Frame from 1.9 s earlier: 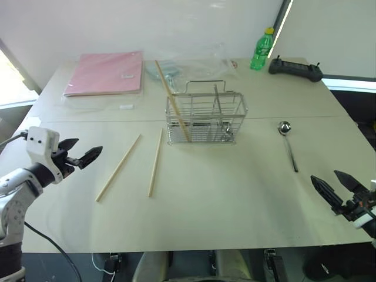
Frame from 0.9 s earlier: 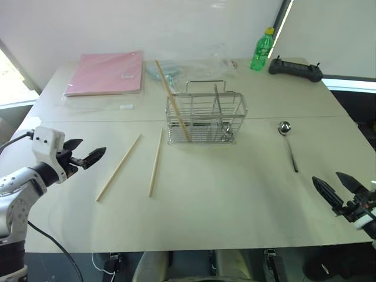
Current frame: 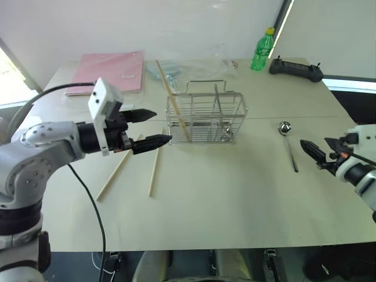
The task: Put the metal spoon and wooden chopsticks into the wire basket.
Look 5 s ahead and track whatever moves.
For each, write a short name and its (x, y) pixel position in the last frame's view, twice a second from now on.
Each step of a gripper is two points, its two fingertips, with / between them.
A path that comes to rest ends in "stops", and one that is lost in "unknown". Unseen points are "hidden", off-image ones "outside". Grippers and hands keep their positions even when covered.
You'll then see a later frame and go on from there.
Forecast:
metal spoon: (288, 145) (287, 144) (285, 143) (284, 142) (262, 107) (240, 73) (222, 49) (215, 103) (214, 114) stops
left gripper: (157, 114)/(172, 137) (163, 113)/(179, 137) (169, 113)/(185, 137) (175, 112)/(190, 137) (174, 111)/(191, 135) (174, 110)/(191, 133) (173, 108)/(190, 131) (171, 105)/(189, 128) (164, 101)/(183, 122) (129, 107)/(147, 122) (121, 126)/(136, 140)
right gripper: (300, 140)/(324, 138) (293, 140)/(310, 138) (286, 139)/(296, 138) (280, 139)/(285, 137) (258, 104)/(263, 102) (237, 68)/(242, 67) (219, 43)/(224, 42) (216, 47)/(237, 45) (239, 61)/(263, 39) (244, 140)/(250, 107) (238, 162)/(243, 127)

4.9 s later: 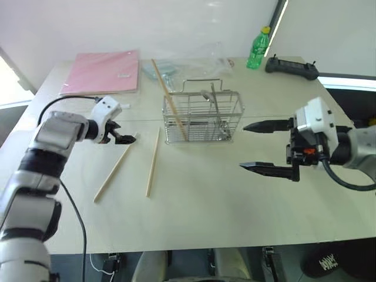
wooden chopstick: (116, 168) (115, 169) (115, 169) (115, 169) (115, 169) (113, 162) (118, 142) (145, 68) (163, 41) (174, 50) (177, 78)
left gripper: (121, 127)/(136, 139) (122, 123)/(136, 141) (118, 127)/(132, 146) (117, 132)/(131, 150) (120, 135)/(134, 150) (126, 145)/(130, 147) (127, 115)/(130, 118) (139, 33)/(143, 34) (156, 0)/(159, 0) (172, 1)/(176, 2) (175, 13)/(188, 16)
right gripper: (239, 164)/(243, 129) (234, 152)/(245, 119) (231, 145)/(246, 115) (227, 141)/(242, 111) (223, 137)/(239, 107) (223, 135)/(240, 105) (233, 155)/(246, 127) (238, 170)/(250, 142) (241, 172)/(255, 145) (244, 162)/(259, 137) (245, 157)/(261, 132)

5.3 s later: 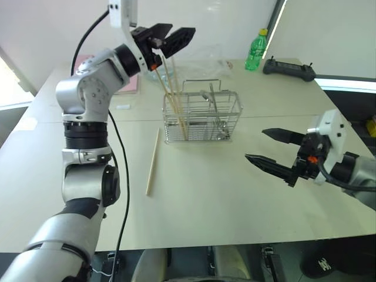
wooden chopstick: (153, 162) (153, 162) (154, 162) (154, 161) (155, 161) (151, 159) (145, 157) (141, 156) (140, 158) (128, 130) (134, 40)
left gripper: (173, 25)/(196, 29) (137, 32)/(149, 37) (129, 66)/(138, 73) (140, 95)/(151, 106) (150, 125)/(164, 139) (155, 127)/(165, 137) (158, 131)/(165, 136) (159, 133)/(163, 136) (151, 132)/(155, 135) (128, 100)/(132, 102) (115, 0)/(120, 0)
right gripper: (245, 155)/(261, 131) (244, 175)/(256, 149) (241, 178)/(253, 152) (236, 173)/(251, 149) (232, 169)/(249, 147) (232, 165)/(251, 143) (233, 161)/(251, 139) (233, 157)/(251, 134) (234, 154)/(252, 131) (235, 156)/(252, 133) (239, 169)/(253, 145)

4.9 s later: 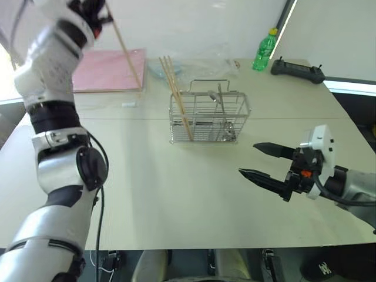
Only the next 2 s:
wooden chopstick: (122, 43) (182, 29) (186, 55) (190, 81) (193, 102)
left gripper: (100, 0)/(105, 0) (174, 0)/(178, 0) (166, 25)/(172, 33) (158, 50)/(166, 66) (151, 70)/(161, 93)
right gripper: (239, 169)/(253, 145) (241, 167)/(257, 144) (253, 158)/(268, 134) (264, 149)/(280, 124) (273, 142)/(289, 116)

